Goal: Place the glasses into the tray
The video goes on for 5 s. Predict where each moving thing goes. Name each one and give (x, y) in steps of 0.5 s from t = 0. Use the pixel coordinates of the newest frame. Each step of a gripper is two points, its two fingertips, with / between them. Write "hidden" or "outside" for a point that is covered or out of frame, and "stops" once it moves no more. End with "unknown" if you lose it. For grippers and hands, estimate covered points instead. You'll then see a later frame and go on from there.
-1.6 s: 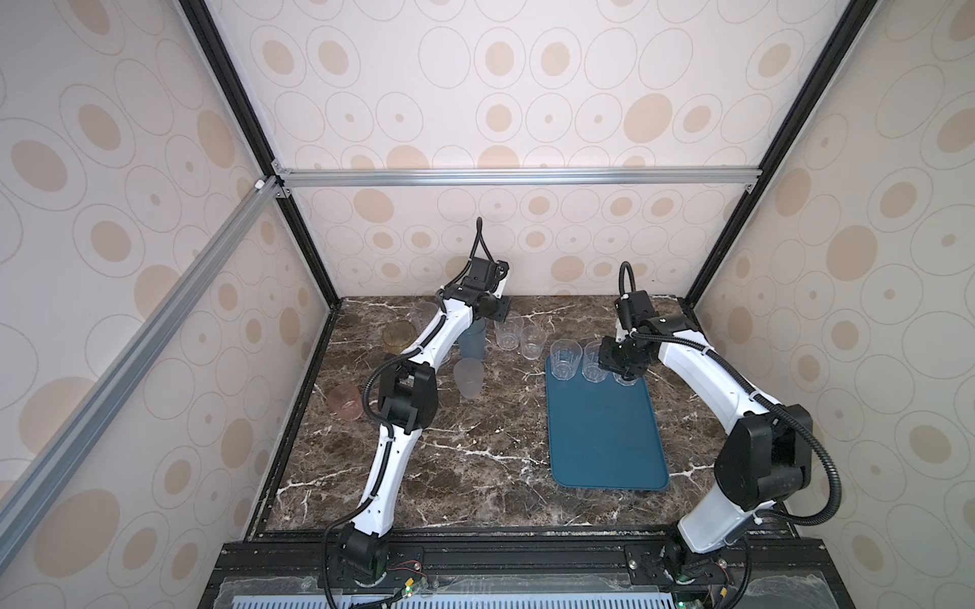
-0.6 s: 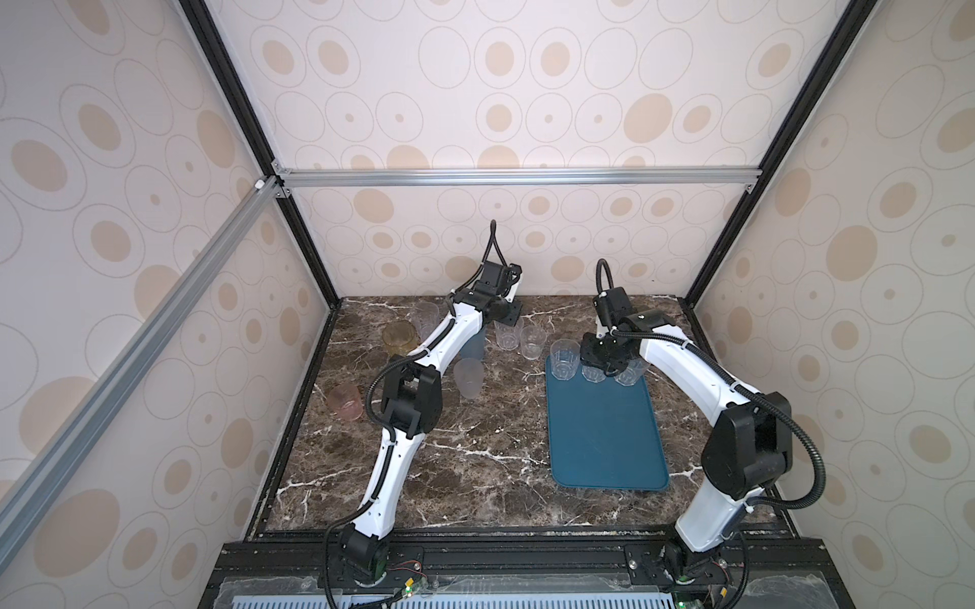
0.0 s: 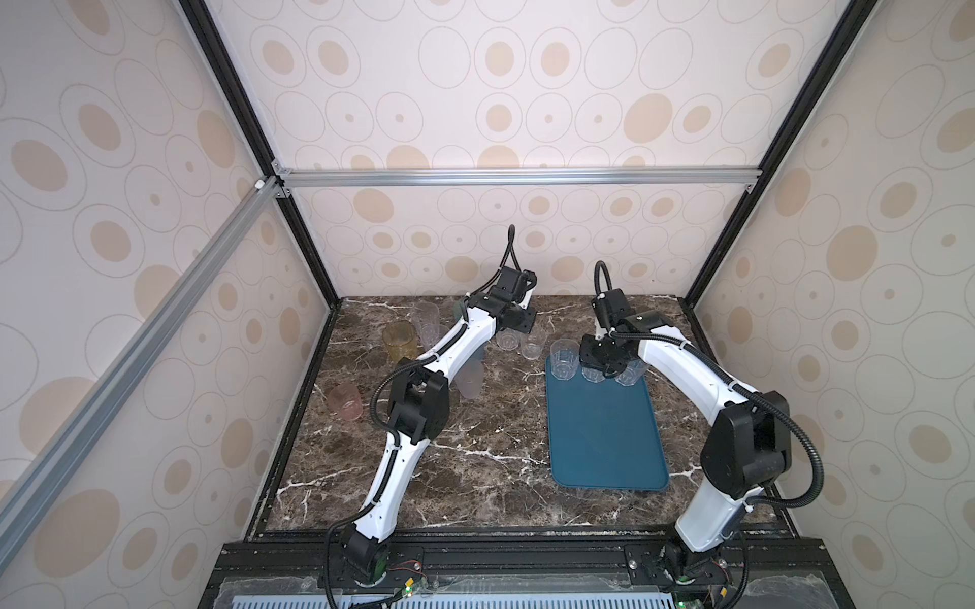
small clear glass: (532, 343) (532, 343) (532, 343) (530, 351) (528, 359) stops
robot's left gripper: (521, 317)/(532, 320) (519, 327)/(527, 329) (522, 327)/(524, 327) (524, 327)/(525, 327) (519, 347)/(520, 348) (517, 339)/(525, 342) (518, 337)/(523, 338) (517, 338)/(522, 339) (514, 338)/(521, 339) (516, 337)/(517, 337) (521, 331)/(522, 331)

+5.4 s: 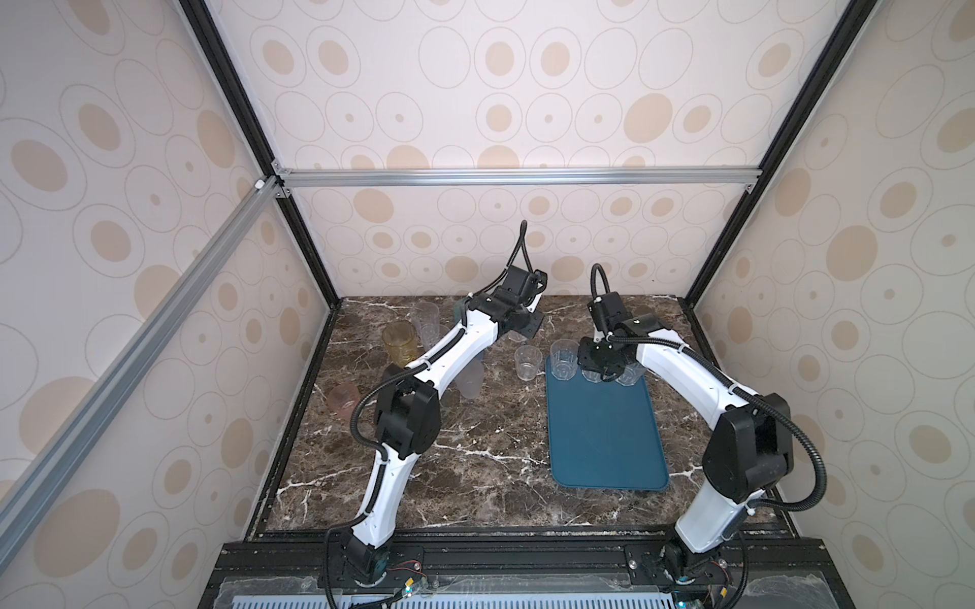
clear faceted glass: (516, 330) hidden hidden hidden hidden (580, 433) (580, 431) (578, 421) (572, 402) stops
robot's left gripper: (532, 319)/(533, 319) (549, 344)/(550, 345) (590, 419)/(591, 419) (598, 438)/(599, 438) (594, 433)/(603, 443) (555, 371)/(576, 386) (501, 364)/(530, 377) (489, 360)/(519, 370) (483, 365)/(513, 374) (479, 366)/(509, 374) (449, 331)/(474, 334)
robot's right gripper: (581, 364)/(591, 366) (600, 356)/(610, 359) (625, 391)/(635, 395) (628, 399)/(638, 403) (624, 402)/(634, 406) (603, 422)/(616, 426) (598, 431)/(604, 431) (596, 416)/(597, 417) (586, 394)/(587, 394) (581, 391)/(590, 391) (582, 374)/(594, 375)

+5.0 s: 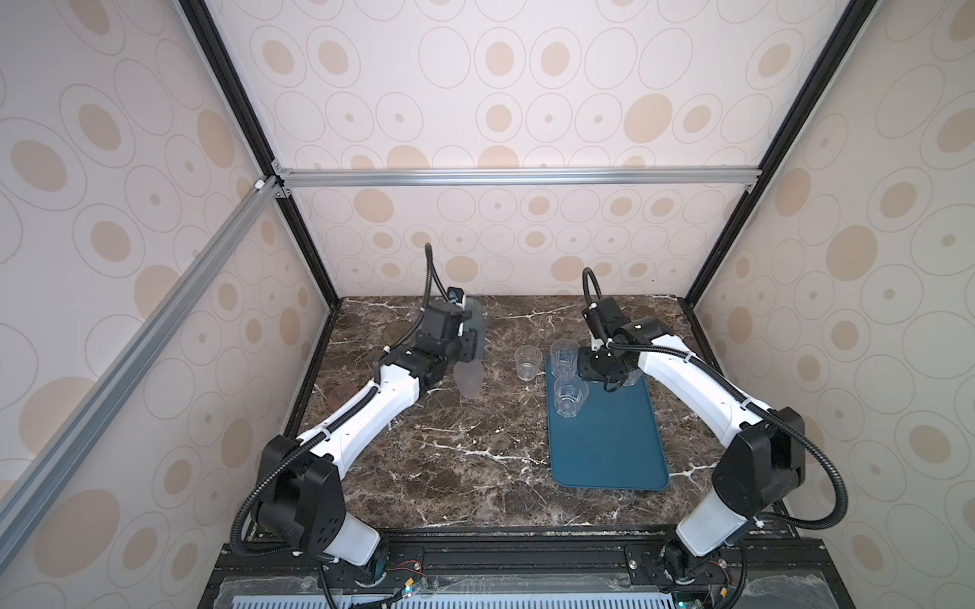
clear faceted glass: hidden (439, 346) (440, 347) (440, 347) (439, 344) (446, 331) (504, 336) (556, 343) (579, 370) (594, 381) (596, 379)
robot's left gripper: (449, 331)/(473, 334) (443, 333)/(460, 336) (438, 333)/(452, 338) (441, 341)/(452, 346) (446, 343)/(448, 344) (441, 316)/(443, 316) (515, 314)/(516, 315) (561, 351)/(562, 353) (581, 395)/(581, 397) (589, 411)/(588, 412) (592, 409)/(591, 411)
robot's right gripper: (582, 374)/(594, 375) (580, 384)/(592, 385) (579, 385)/(591, 387) (578, 387)/(590, 389) (578, 387)/(589, 389) (580, 382)/(591, 384) (588, 363)/(599, 367) (606, 348)/(618, 354) (599, 353)/(612, 359) (598, 372)/(612, 376) (598, 383)/(607, 385)

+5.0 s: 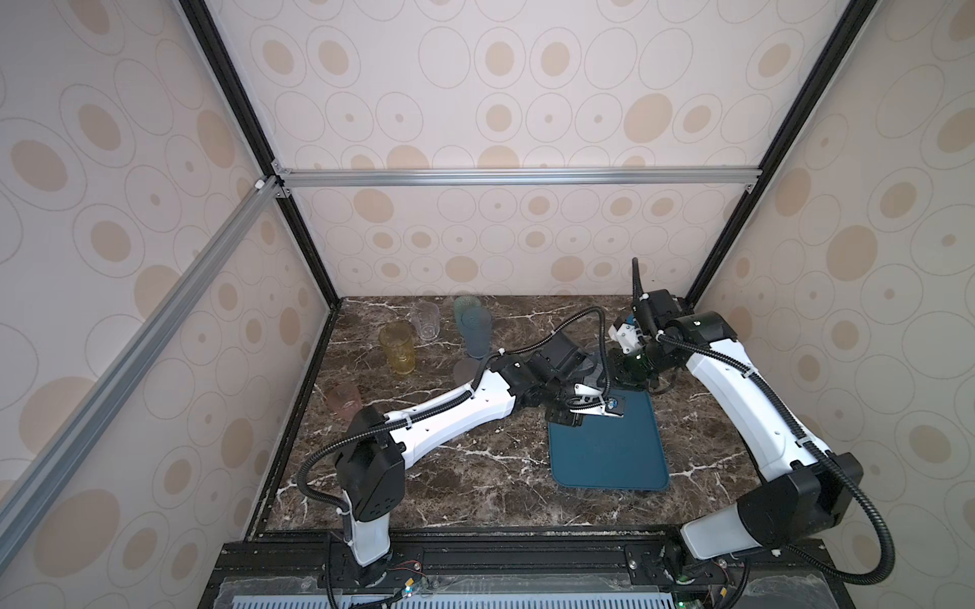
clear faceted glass: (596, 379) (601, 378) (605, 379) (611, 393) (607, 401) stops
robot's left gripper: (592, 409)/(591, 411) (595, 407)/(594, 413) (600, 389)/(598, 408) (576, 379)/(577, 403) (534, 358)/(542, 378) (525, 354)/(534, 372) (524, 355)/(534, 373) (520, 354)/(530, 372) (491, 317)/(504, 328) (431, 287)/(447, 293) (436, 310)/(448, 315)
robot's right gripper: (598, 383)/(607, 385) (605, 388)/(609, 388) (614, 390)/(614, 390) (632, 389)/(632, 389) (625, 397)/(625, 397) (620, 393)/(620, 393) (620, 390)/(621, 390) (613, 389)/(625, 390) (612, 364)/(626, 366) (605, 367)/(619, 370) (596, 369)/(610, 371)

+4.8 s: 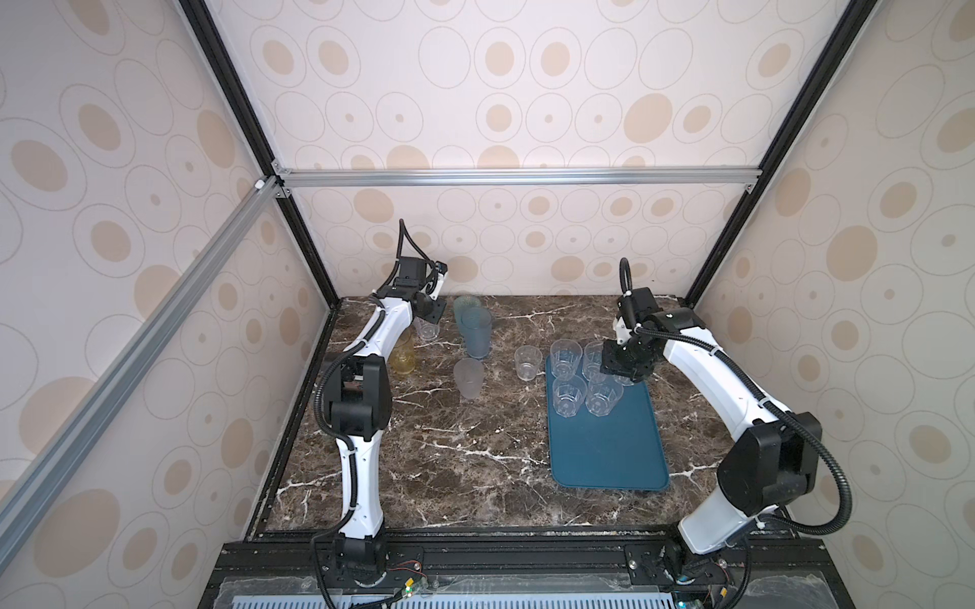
clear faceted glass: (427, 321) (427, 321) (427, 321) hidden hidden hidden hidden hidden (512, 426) stops
robot's left gripper: (432, 306)/(445, 311) (436, 313)/(446, 317) (437, 319)/(442, 321) (437, 316)/(438, 316) (472, 294)/(473, 294) (517, 406)/(518, 407) (523, 430)/(524, 430) (524, 428)/(530, 433) (511, 397)/(528, 411) (452, 387)/(473, 394) (431, 381)/(468, 383)
robot's right gripper: (601, 370)/(615, 372) (588, 370)/(602, 371) (582, 372)/(595, 373) (579, 373)/(593, 374) (577, 364)/(590, 366) (568, 371)/(582, 373) (560, 383)/(573, 384) (560, 391)/(573, 392) (547, 403)/(560, 403) (521, 419)/(533, 417) (522, 416)/(523, 416)

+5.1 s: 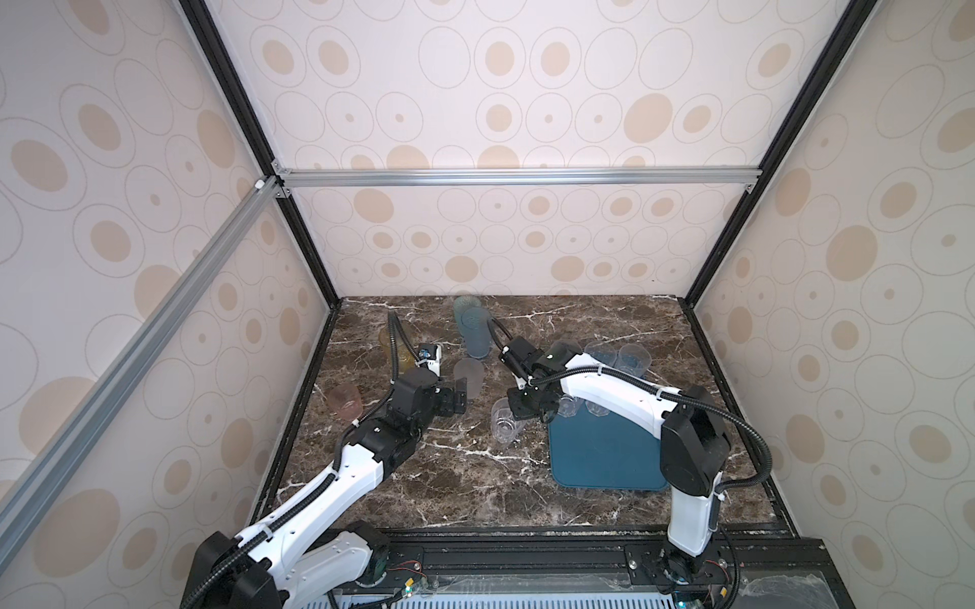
clear faceted glass: (507, 422) (594, 367) (651, 410) (638, 407) (636, 405) (638, 400) (638, 400) (635, 394) stops
robot's left gripper: (426, 378)/(465, 380) (452, 368)/(486, 373) (488, 381)/(521, 392) (496, 385)/(528, 395) (485, 380)/(520, 390) (487, 381)/(521, 393) (485, 380)/(520, 392) (485, 380)/(519, 392) (486, 378)/(520, 391) (453, 353)/(487, 362) (428, 360)/(457, 359)
robot's right gripper: (523, 414)/(524, 414) (613, 369)/(614, 369) (670, 414)/(671, 414) (659, 409)/(660, 409) (653, 413)/(654, 414) (657, 402)/(658, 402) (655, 403)/(656, 403) (654, 393)/(655, 394) (649, 391)/(660, 393) (611, 368)/(624, 370) (548, 371)/(560, 371)

